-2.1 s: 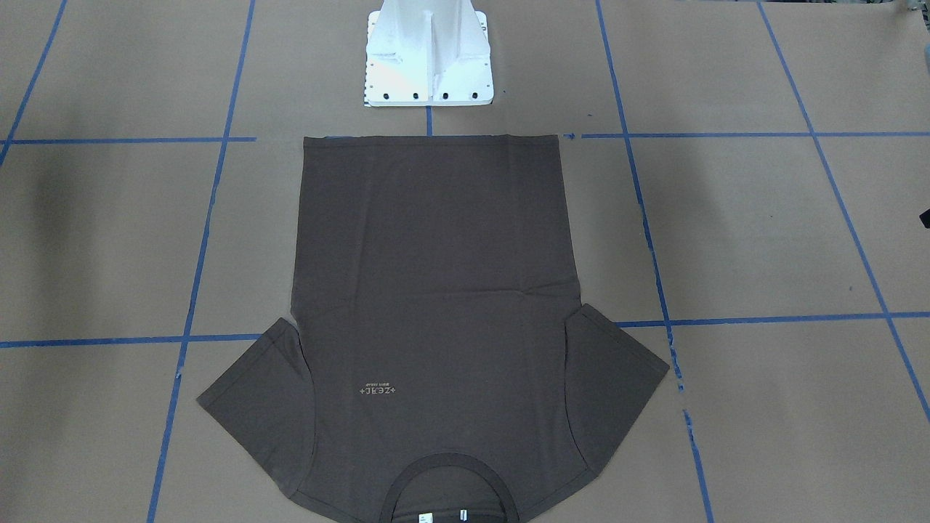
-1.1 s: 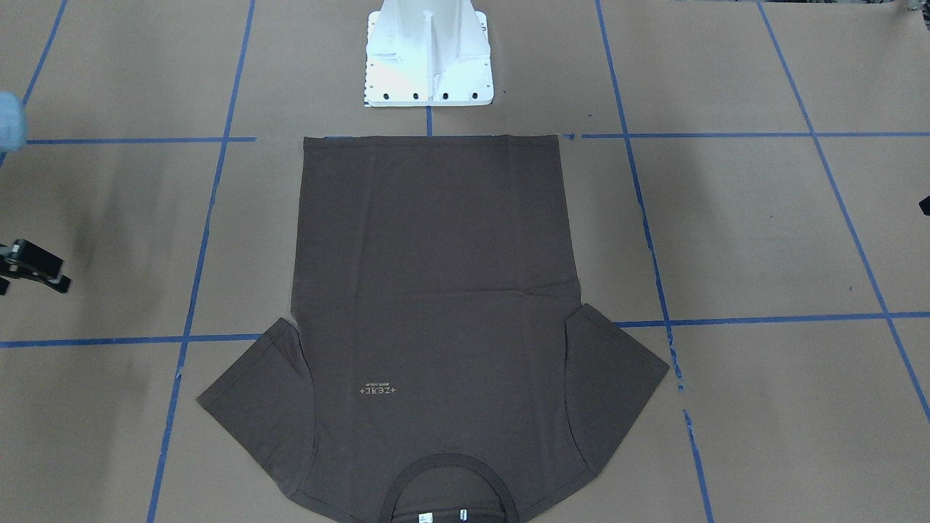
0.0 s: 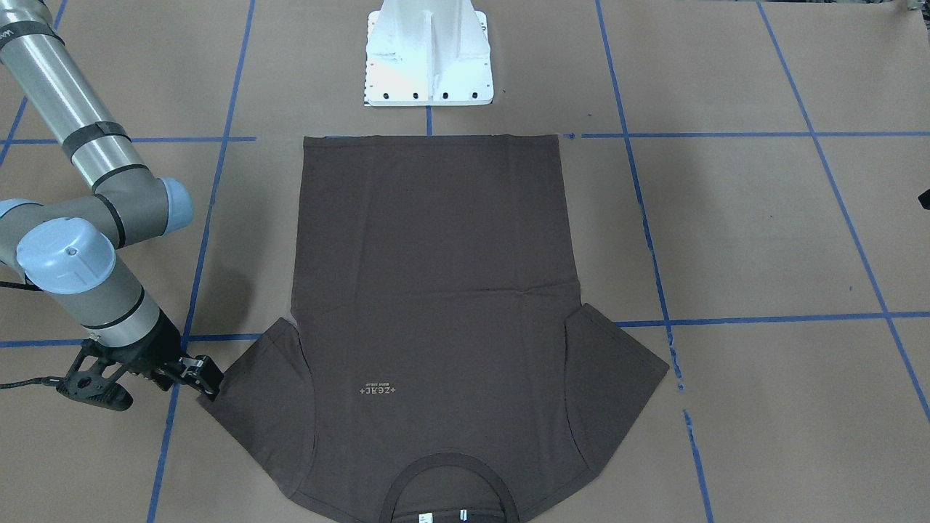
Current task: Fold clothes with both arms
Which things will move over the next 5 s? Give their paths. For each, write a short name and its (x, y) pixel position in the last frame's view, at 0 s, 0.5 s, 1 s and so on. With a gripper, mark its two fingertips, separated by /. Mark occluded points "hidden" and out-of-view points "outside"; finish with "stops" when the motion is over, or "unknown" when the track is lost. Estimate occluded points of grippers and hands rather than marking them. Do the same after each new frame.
robot's left gripper: outside/(925, 205) outside/(925, 205) outside/(925, 205) outside/(925, 205) outside/(924, 203) outside/(915, 197) (848, 247)/(795, 225) (731, 327)/(681, 319) (691, 362)/(648, 369) (679, 366)/(641, 374) (666, 371)/(642, 376)
robot's right gripper: (214, 398)/(172, 388) (220, 399)/(182, 391) (223, 404)/(195, 398) (224, 407)/(223, 407) (275, 409)/(273, 409) (341, 415)/(336, 414) (390, 393)/(348, 388) (340, 348)/(286, 346) (317, 332)/(265, 331) stops

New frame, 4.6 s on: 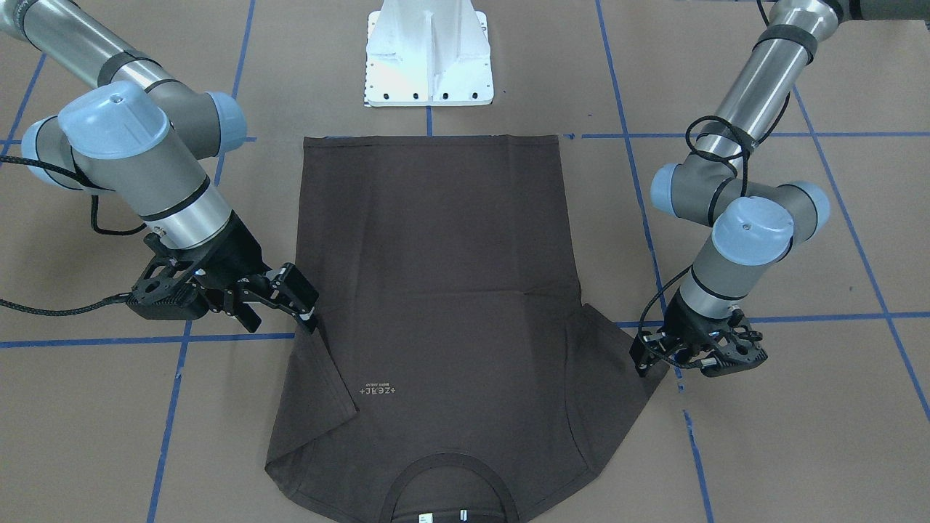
robot's left gripper: (678, 366)/(640, 374) (666, 372)/(643, 376) (640, 374)/(638, 374) (552, 362)/(551, 362) (519, 366)/(503, 369) (504, 268)/(456, 267) (523, 250)/(476, 246) (530, 251)/(484, 249) (531, 251)/(485, 249) (534, 247)/(489, 246) (544, 187)/(505, 188)
robot's right gripper: (313, 330)/(260, 329) (312, 330)/(260, 329) (312, 330)/(259, 329) (310, 330)/(258, 329) (311, 329)/(259, 328) (348, 262)/(303, 257) (357, 164)/(317, 154) (331, 157)/(298, 144) (326, 152)/(301, 142) (315, 144)/(314, 144) (316, 129)/(315, 128)

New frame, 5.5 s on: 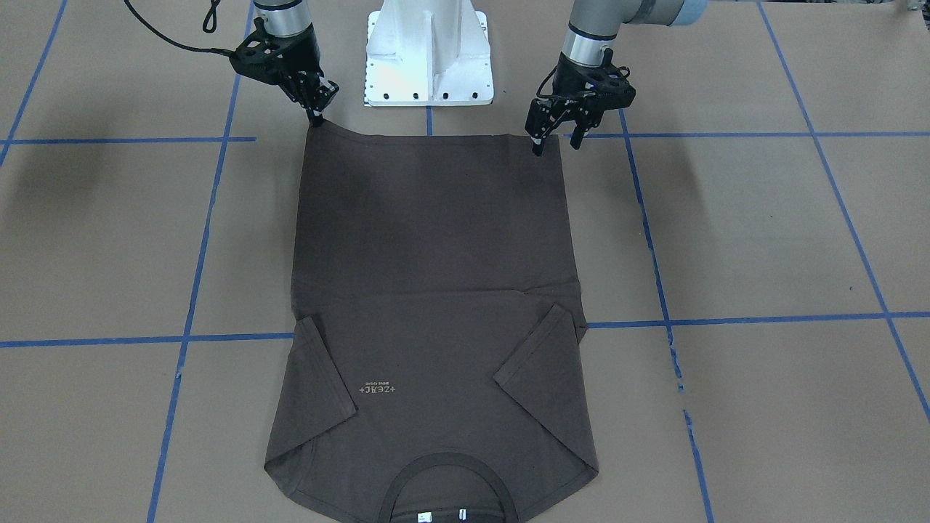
dark brown T-shirt: (433, 330) (433, 330) (433, 330) (433, 330) (433, 330) (428, 312) (422, 292) (418, 274) (416, 278) (416, 322) (416, 335)
robot's left gripper: (571, 151)/(536, 156) (570, 145)/(542, 152) (566, 145)/(543, 151) (563, 146)/(545, 151) (560, 148)/(548, 151) (540, 135)/(536, 136) (530, 105)/(529, 106) (523, 57)/(522, 57) (516, 107)/(515, 107) (537, 236)/(536, 236) (572, 340)/(570, 340)
robot's right gripper: (319, 127)/(318, 126) (318, 127)/(317, 127) (317, 128)/(315, 128) (316, 128)/(315, 128) (316, 128)/(315, 127) (317, 124)/(316, 124) (314, 105)/(313, 105) (290, 67)/(288, 67) (316, 129)/(315, 129) (319, 255)/(317, 254) (269, 378)/(268, 378)

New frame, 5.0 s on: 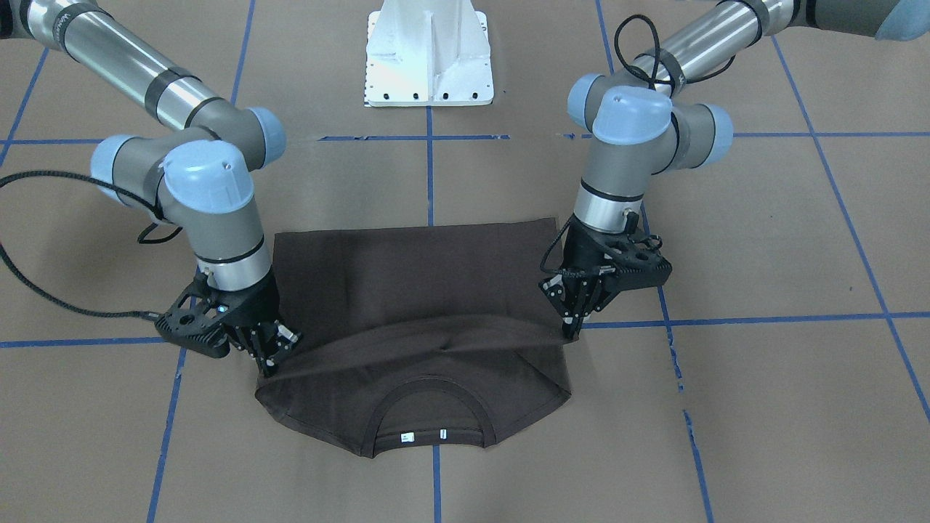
dark brown T-shirt: (416, 334) (415, 343) (414, 346) (414, 346) (414, 346) (414, 346) (406, 336) (389, 316) (367, 279) (340, 213) (340, 215)
robot's left gripper: (570, 335)/(569, 336) (585, 372)/(583, 373) (592, 375)/(561, 380) (580, 368)/(543, 372) (577, 363)/(539, 367) (578, 363)/(540, 366) (576, 361)/(539, 365) (574, 360)/(538, 364) (550, 339)/(512, 340) (506, 289)/(468, 284) (472, 223)/(440, 220)
robot's right gripper: (271, 373)/(270, 373) (254, 417)/(252, 417) (263, 421)/(254, 418) (283, 404)/(250, 393) (283, 313)/(252, 300) (294, 277)/(266, 265) (278, 269)/(270, 266) (275, 254)/(275, 253) (259, 151)/(259, 151) (283, 71)/(277, 70) (277, 91)/(245, 85)

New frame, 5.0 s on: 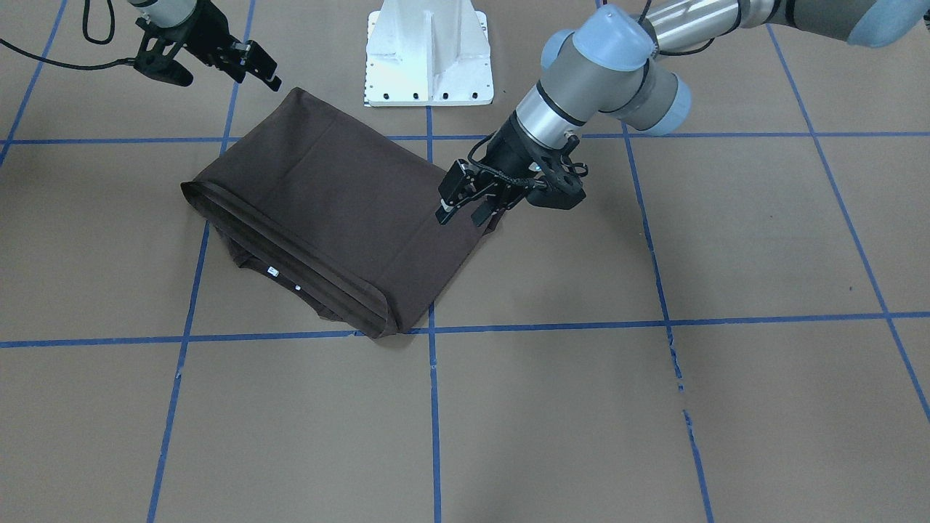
dark brown T-shirt: (340, 215) (340, 215) (340, 215) (341, 216) (364, 237) (416, 288) (469, 339) stops
robot's left gripper: (473, 225)/(440, 222) (481, 209)/(451, 215) (491, 203)/(462, 211) (488, 204)/(475, 208) (506, 233)/(506, 233) (556, 352)/(556, 352) (563, 443)/(548, 448) (558, 304)/(512, 306) (579, 261)/(530, 258) (592, 244)/(547, 241) (592, 241)/(549, 239)
robot's right gripper: (278, 89)/(249, 82) (260, 124)/(225, 115) (262, 128)/(227, 119) (264, 128)/(229, 119) (272, 130)/(236, 121) (274, 139)/(239, 131) (274, 163)/(240, 155) (332, 183)/(294, 174) (410, 194)/(366, 182) (436, 201)/(390, 192) (421, 218)/(374, 212)

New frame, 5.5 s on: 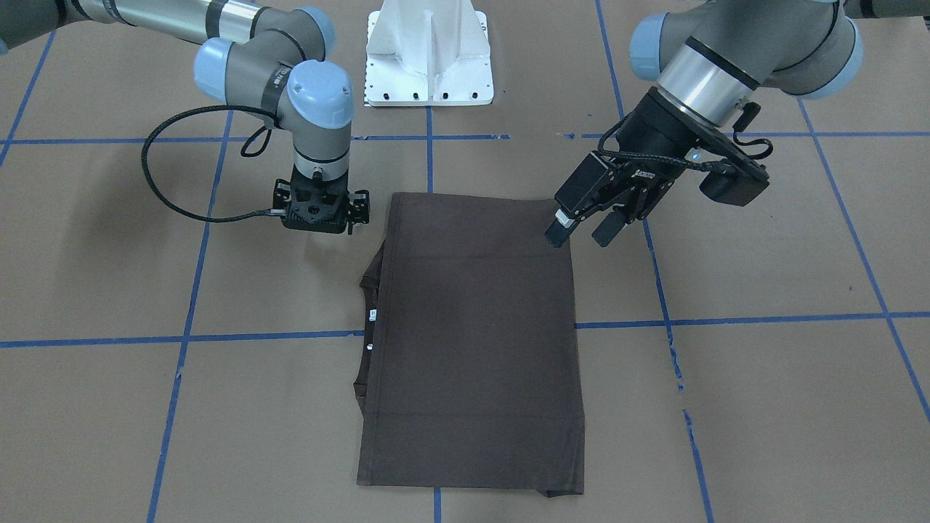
robot's left gripper: (597, 242)/(554, 239) (598, 238)/(555, 235) (606, 240)/(563, 237) (608, 239)/(565, 236) (610, 236)/(568, 233) stops
robot's right gripper: (349, 232)/(299, 226) (388, 214)/(341, 205) (415, 204)/(381, 184) (422, 206)/(395, 184) (427, 220)/(401, 199) (431, 225)/(403, 204) (429, 221)/(404, 202) (428, 219)/(406, 202) (431, 219)/(409, 202) (427, 217)/(417, 210) (421, 211)/(420, 210)

